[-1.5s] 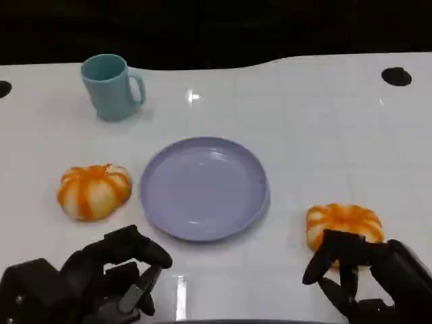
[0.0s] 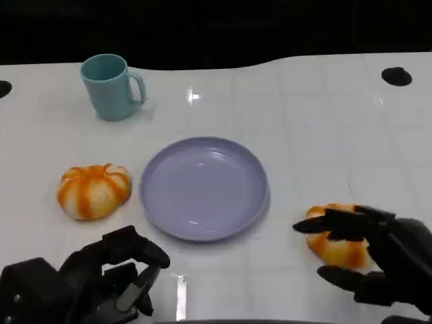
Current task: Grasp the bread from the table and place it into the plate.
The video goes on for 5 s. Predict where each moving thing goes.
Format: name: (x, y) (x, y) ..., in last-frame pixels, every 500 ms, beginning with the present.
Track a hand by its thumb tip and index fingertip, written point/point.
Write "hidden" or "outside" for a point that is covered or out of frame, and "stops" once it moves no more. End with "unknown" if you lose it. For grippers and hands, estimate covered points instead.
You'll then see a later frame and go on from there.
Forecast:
orange striped bread bun: (344, 236) (344, 236) (344, 236) (342, 234) (323, 215) (302, 182) (265, 164) (232, 171) (210, 187) (201, 194) (201, 194)
left robot hand: (156, 268)/(167, 263) (156, 267)/(167, 263) (158, 263)/(168, 259) (159, 263)/(170, 259) (161, 263)/(171, 260) (163, 262)/(173, 259) (165, 262)/(176, 259) (167, 264)/(178, 261) (170, 268)/(180, 265) stops
right robot hand: (319, 271)/(295, 227) (341, 274)/(312, 203) (340, 275)/(310, 208) (334, 265)/(314, 211) (309, 236)/(296, 205) (286, 205)/(279, 177) (251, 187)/(246, 160) (220, 191)/(211, 164) (210, 201)/(195, 158) (219, 210)/(200, 152) (251, 226)/(229, 175)

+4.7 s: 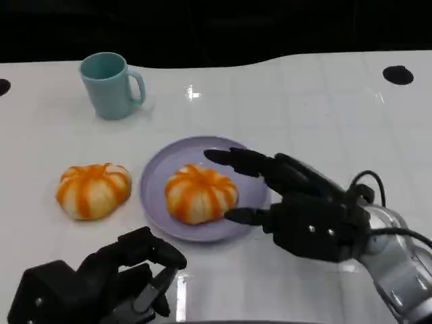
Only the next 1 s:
right robot hand: (226, 215)/(205, 153) (267, 234)/(244, 190) (313, 254)/(296, 259)

